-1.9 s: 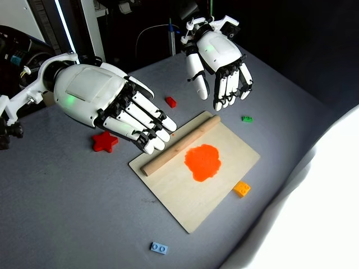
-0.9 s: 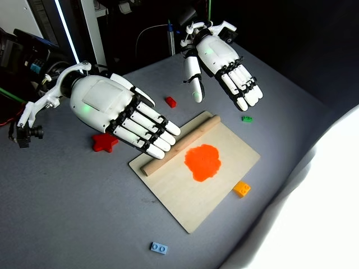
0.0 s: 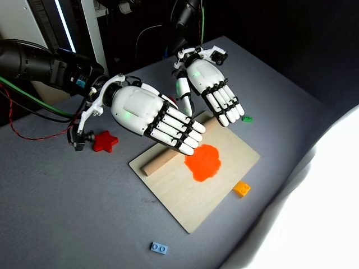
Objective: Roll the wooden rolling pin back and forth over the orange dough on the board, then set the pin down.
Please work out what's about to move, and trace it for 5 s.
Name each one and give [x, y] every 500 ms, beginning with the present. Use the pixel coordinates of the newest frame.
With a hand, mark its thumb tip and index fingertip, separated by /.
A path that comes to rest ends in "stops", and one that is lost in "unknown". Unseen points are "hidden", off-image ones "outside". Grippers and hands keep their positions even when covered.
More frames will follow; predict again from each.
wooden rolling pin: [181, 145] [181, 145] [181, 145] [181, 145] [181, 145] [182, 146] [183, 148] [185, 150] [187, 152] [189, 154] [194, 157]
left robot hand: [177, 109]/[204, 131] [185, 120]/[211, 141] [184, 125]/[210, 146] [184, 128]/[208, 150] [183, 130]/[207, 151] [183, 133]/[207, 155] [185, 138]/[208, 161] [186, 140]/[210, 163] [188, 143]/[212, 166] [190, 145]/[214, 169] [193, 147]/[216, 172]
right robot hand: [189, 116]/[226, 126] [191, 122]/[228, 131] [187, 127]/[222, 137] [186, 130]/[218, 142] [185, 133]/[217, 146] [186, 134]/[219, 147] [185, 137]/[218, 149] [187, 139]/[221, 151] [189, 140]/[223, 153] [191, 142]/[225, 155] [193, 144]/[228, 157]

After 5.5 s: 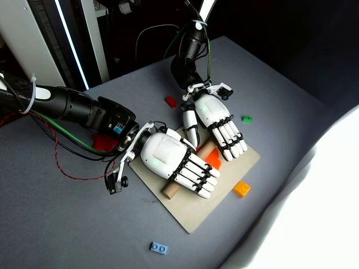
wooden rolling pin: [198, 160] [201, 164] [205, 167] [208, 170] [211, 173] [214, 176] [215, 178] [215, 178] [214, 177] [213, 177] [212, 175]
left robot hand: [196, 150]/[219, 175] [199, 154]/[222, 179] [201, 157]/[226, 183] [204, 160]/[228, 187] [206, 162]/[230, 189] [207, 164]/[231, 191] [207, 164]/[231, 191] [208, 164]/[230, 192] [209, 165]/[228, 193] stops
right robot hand: [195, 147]/[230, 160] [198, 150]/[234, 163] [202, 153]/[238, 166] [206, 156]/[242, 170] [209, 160]/[246, 174] [212, 162]/[249, 177] [214, 165]/[251, 179] [215, 167]/[250, 182] [215, 167]/[247, 183] [213, 165]/[245, 181] [211, 161]/[242, 178]

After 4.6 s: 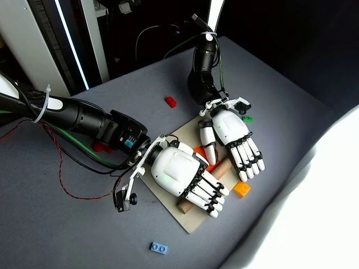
wooden rolling pin: [213, 177] [212, 174] [210, 171] [208, 169] [207, 168] [204, 165] [201, 163] [199, 160] [196, 157] [194, 155] [191, 153]
left robot hand: [209, 165]/[228, 193] [206, 164]/[225, 192] [203, 163]/[222, 191] [201, 162]/[220, 190] [200, 161]/[219, 189] [198, 159]/[217, 187] [195, 157]/[214, 184] [193, 154]/[211, 180] [192, 151]/[209, 177] [190, 148]/[207, 175] [188, 146]/[205, 173]
right robot hand: [213, 164]/[245, 181] [211, 160]/[242, 177] [208, 156]/[239, 174] [206, 152]/[237, 170] [205, 148]/[235, 166] [202, 145]/[231, 164] [198, 142]/[227, 161] [197, 139]/[225, 158] [194, 136]/[222, 155] [192, 133]/[219, 151] [190, 131]/[216, 149]

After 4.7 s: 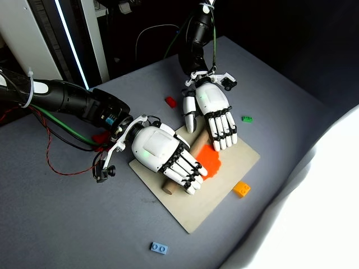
wooden rolling pin: [192, 154] [191, 152] [189, 151] [188, 149] [186, 148] [185, 147] [185, 147] [184, 146] [182, 145] stops
left robot hand: [190, 147]/[206, 174] [188, 146]/[205, 172] [186, 144]/[203, 170] [184, 143]/[201, 168] [182, 143]/[198, 168] [180, 142]/[196, 169] [182, 142]/[199, 169] [186, 142]/[204, 169] [189, 143]/[203, 170] [190, 145]/[198, 169] [191, 146]/[194, 168]
right robot hand: [191, 132]/[218, 150] [189, 130]/[216, 149] [188, 129]/[214, 147] [186, 127]/[212, 147] [188, 128]/[214, 148] [188, 129]/[215, 149] [191, 130]/[218, 152] [204, 129]/[234, 151] [215, 124]/[245, 144] [212, 117]/[234, 135] [210, 113]/[228, 130]

